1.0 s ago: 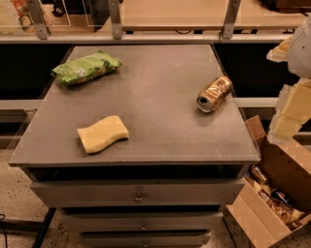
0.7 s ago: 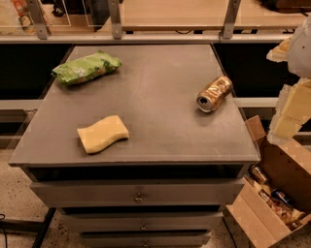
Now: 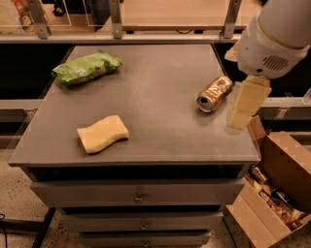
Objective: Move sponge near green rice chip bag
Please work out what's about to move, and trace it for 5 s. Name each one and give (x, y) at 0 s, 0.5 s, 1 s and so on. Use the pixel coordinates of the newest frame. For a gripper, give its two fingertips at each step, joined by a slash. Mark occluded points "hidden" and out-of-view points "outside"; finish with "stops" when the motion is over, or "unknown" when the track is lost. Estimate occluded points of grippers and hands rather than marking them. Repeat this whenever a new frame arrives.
yellow sponge: (103, 134) (103, 134) (103, 134) (103, 134) (103, 134) (103, 134) (103, 134) (100, 132) (101, 130) (100, 129) (100, 127)
robot gripper with yellow fingers: (232, 131)/(226, 57) (190, 133)/(183, 62) (152, 142)/(141, 74) (142, 147)/(130, 81) (131, 151)/(119, 88) (123, 153)/(110, 93) (119, 148)/(106, 93) (115, 142)/(107, 108) (116, 138)/(109, 112) (115, 136)/(109, 111) (114, 135)/(108, 110)

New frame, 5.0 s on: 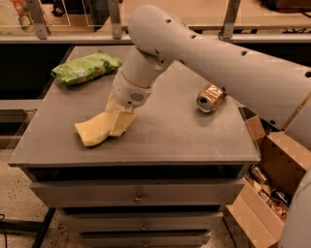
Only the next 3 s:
yellow sponge: (100, 127) (100, 108) (101, 89) (113, 84) (120, 82) (113, 81) (108, 84)
robot gripper with yellow fingers: (114, 135)/(108, 110) (113, 114)/(109, 93) (112, 93)/(109, 76) (124, 89)/(121, 72) (129, 91)/(127, 73) (121, 91)/(119, 71) (112, 92)/(109, 67)

